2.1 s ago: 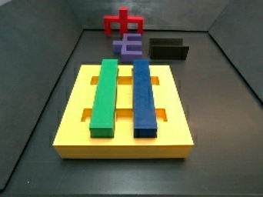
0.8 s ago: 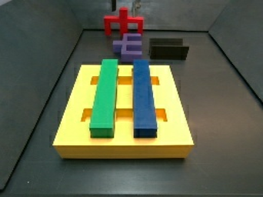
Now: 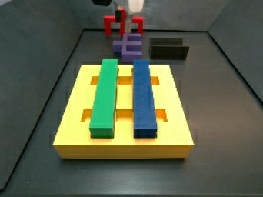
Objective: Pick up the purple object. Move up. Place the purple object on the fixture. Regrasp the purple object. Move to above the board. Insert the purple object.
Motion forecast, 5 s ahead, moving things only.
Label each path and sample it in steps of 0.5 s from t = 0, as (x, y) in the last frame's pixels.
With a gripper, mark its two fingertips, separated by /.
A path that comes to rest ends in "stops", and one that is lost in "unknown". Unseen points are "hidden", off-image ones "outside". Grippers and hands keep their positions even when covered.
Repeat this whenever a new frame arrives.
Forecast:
purple three-pronged block: (129, 47) (129, 47) (129, 47) (129, 47) (128, 46) (128, 46) (128, 43) (128, 37) (129, 32) (140, 29) (146, 26)
robot gripper: (118, 22)/(128, 32) (119, 32)/(119, 45) (114, 37)/(112, 50) (115, 42)/(114, 51) (115, 43)/(114, 50) (114, 43)/(114, 49) (114, 40)/(114, 46) (114, 34)/(114, 40) (115, 29)/(114, 35) (122, 25)/(123, 32) (126, 22)/(131, 27)

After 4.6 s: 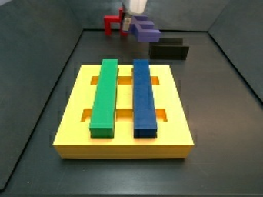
purple three-pronged block: (142, 29) (147, 26) (152, 22) (156, 17) (158, 14) (160, 14) (162, 19) (167, 23) (170, 34) (170, 39) (169, 41)
robot gripper: (124, 25)/(125, 31) (127, 22)/(132, 27) (130, 19)/(140, 22) (136, 13)/(148, 16) (142, 9)/(156, 11) (149, 8)/(164, 10) (155, 12)/(170, 12) (162, 17)/(177, 17) (166, 29)/(180, 29) (166, 35)/(180, 35) (162, 37)/(181, 37)

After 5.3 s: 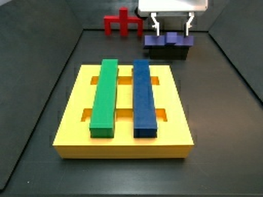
robot gripper: (158, 36)/(186, 36) (161, 26)/(190, 27) (165, 17)/(195, 19) (167, 12)/(195, 14) (165, 12)/(194, 10) (164, 12)/(193, 10) (163, 14)/(193, 12) (162, 20)/(192, 20) (158, 27)/(188, 29) (155, 34)/(185, 36) (157, 38)/(183, 39)

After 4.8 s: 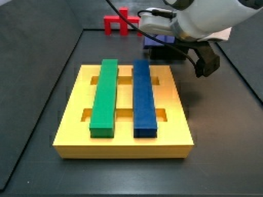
purple three-pronged block: (169, 41) (169, 41) (169, 41) (170, 39) (169, 37) (168, 36) (169, 35) hidden hidden hidden hidden
robot gripper: (155, 38)/(184, 39) (160, 39)/(181, 39) (165, 39)/(179, 39) (166, 36)/(179, 37) (165, 34)/(179, 34) (165, 33)/(178, 33) (166, 32)/(179, 32) outside outside outside outside

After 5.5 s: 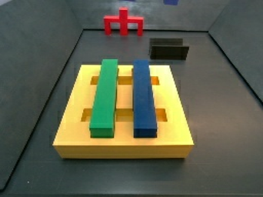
purple three-pronged block: hidden hidden (125, 19) (124, 56) (124, 77) (125, 85) (125, 83) (123, 83) (122, 84) stops
robot gripper: outside outside outside (108, 43)/(139, 42) (108, 67)/(138, 66) (111, 77)/(140, 75) (111, 75)/(139, 74) (110, 75)/(137, 74) (108, 76)/(136, 74) stops

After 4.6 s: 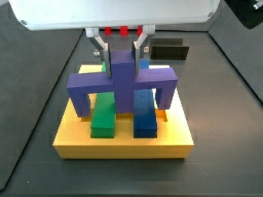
purple three-pronged block: (123, 84) (121, 85) (122, 86) (122, 88) (122, 94) (123, 96) (125, 98) (125, 96) (123, 96) stops
robot gripper: (109, 76)/(137, 74) (107, 76)/(135, 76) (108, 78)/(136, 77) (108, 81)/(135, 80) (110, 87)/(136, 86) (111, 90)/(136, 89) (112, 92)/(138, 91) (113, 89)/(138, 89) (111, 89)/(136, 88) (110, 90)/(135, 89) (110, 90)/(134, 90)

